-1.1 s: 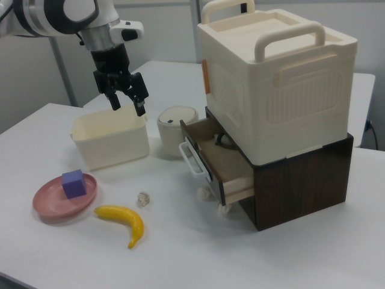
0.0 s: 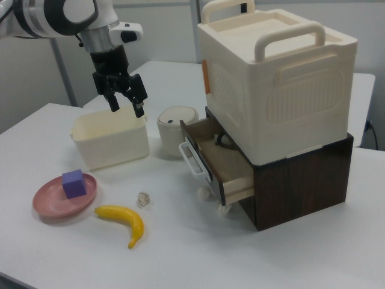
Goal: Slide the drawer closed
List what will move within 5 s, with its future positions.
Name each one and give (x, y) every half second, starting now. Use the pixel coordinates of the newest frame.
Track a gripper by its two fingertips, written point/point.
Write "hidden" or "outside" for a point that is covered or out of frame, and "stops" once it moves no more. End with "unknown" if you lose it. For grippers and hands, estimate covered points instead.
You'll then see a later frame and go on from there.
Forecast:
wooden drawer with white handle: (218, 158) (218, 158) (218, 158) (218, 158) (218, 158) (218, 158) (218, 158) (223, 157) (231, 155) (240, 153) (244, 152)
gripper: (140, 116)/(117, 111) (138, 120)/(115, 115) (138, 120)/(115, 115) (136, 127)/(113, 122) (130, 140)/(117, 136) (135, 157)/(135, 157) (150, 173)/(150, 173) (172, 172)/(172, 172) (193, 180)/(193, 180) (219, 170)/(219, 170) (223, 171)/(223, 170)

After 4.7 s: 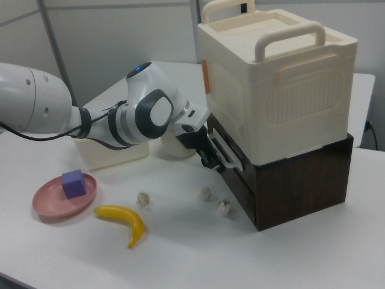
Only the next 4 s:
gripper: (223, 170)/(223, 170) (219, 177)/(219, 177) (160, 155)/(159, 155) (135, 127)/(135, 127) (137, 112)/(128, 108) (138, 109)/(118, 101) stops

